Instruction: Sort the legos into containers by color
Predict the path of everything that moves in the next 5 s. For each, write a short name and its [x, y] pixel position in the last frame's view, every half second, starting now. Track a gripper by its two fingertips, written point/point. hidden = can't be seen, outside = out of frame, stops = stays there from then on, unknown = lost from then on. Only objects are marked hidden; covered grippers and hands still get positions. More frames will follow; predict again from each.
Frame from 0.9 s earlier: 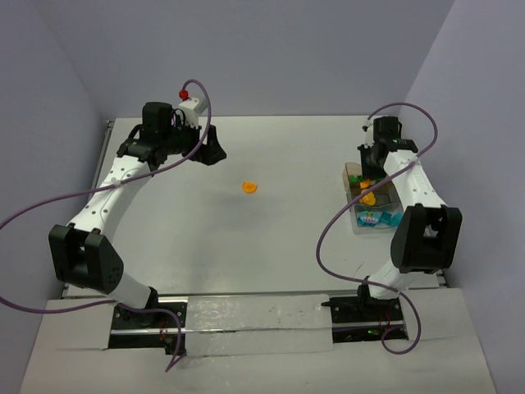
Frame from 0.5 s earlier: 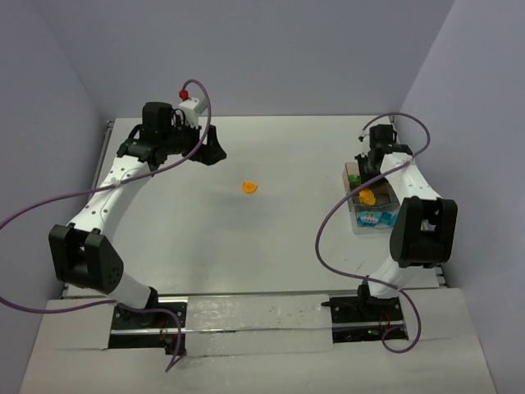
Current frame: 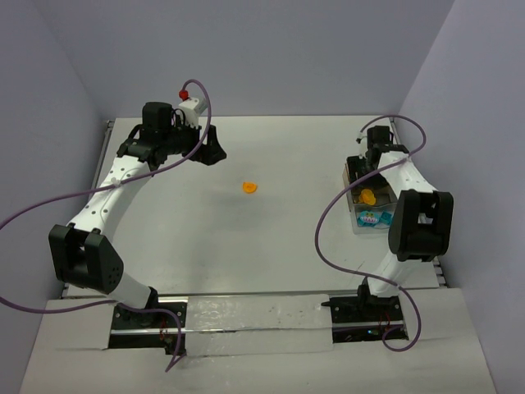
rounded orange lego piece: [249, 187] [249, 187] [249, 187] [249, 187] [249, 187] [253, 188] [267, 202] [329, 184] [371, 186] [385, 191] [386, 196]
robot's right gripper: [355, 190]/[374, 188] [313, 164]/[338, 154] [250, 186]/[268, 173] [241, 193]/[257, 179] [242, 195]/[256, 182] [248, 192]/[255, 185] [261, 205]/[268, 198] [317, 179]/[327, 175] [368, 186]/[379, 185] [380, 191]/[391, 189] [381, 193]/[394, 191]

